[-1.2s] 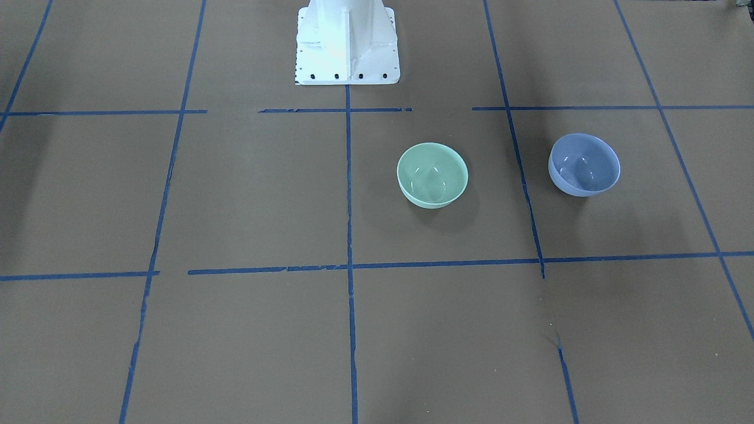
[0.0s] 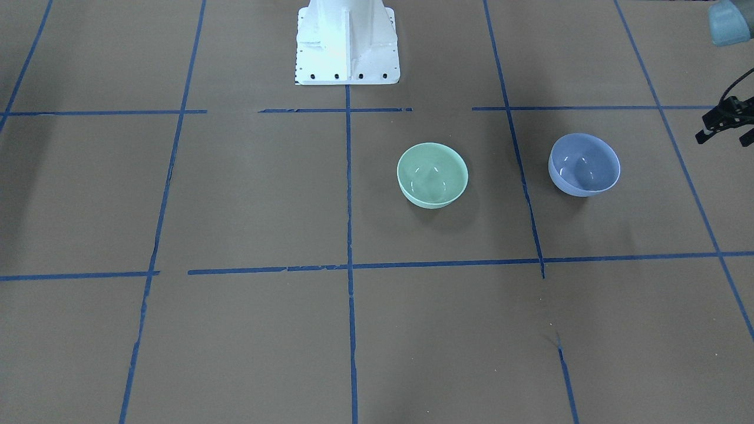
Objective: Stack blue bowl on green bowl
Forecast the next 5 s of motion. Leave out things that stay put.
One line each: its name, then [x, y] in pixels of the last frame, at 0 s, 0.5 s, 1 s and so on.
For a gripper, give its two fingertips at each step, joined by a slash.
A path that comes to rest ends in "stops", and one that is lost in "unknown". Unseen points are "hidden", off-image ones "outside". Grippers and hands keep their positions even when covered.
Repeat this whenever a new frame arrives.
blue bowl: [584, 165] [584, 165] [584, 165] [583, 168] [575, 168] [556, 161] [505, 154] [444, 147] [438, 156] [433, 163] [433, 165]
robot's left gripper: [741, 142]/[701, 140] [671, 156]/[635, 155] [634, 162]/[602, 164] [614, 168]/[608, 168] [607, 165]/[606, 165] [587, 152]/[585, 152] [511, 143]/[509, 143] [472, 138]/[470, 138] [463, 149]/[461, 150] stops

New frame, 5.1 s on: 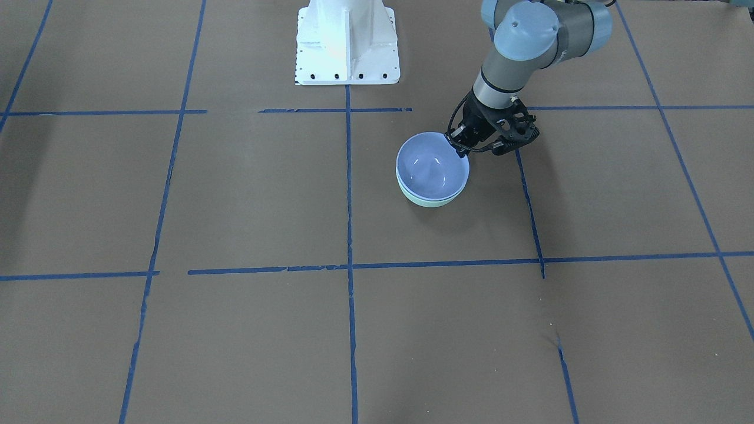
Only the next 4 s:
robot's left gripper: [462, 154]/[459, 156] [487, 138]/[454, 148] [589, 147]/[548, 151] [741, 140]/[692, 135] outside outside stops

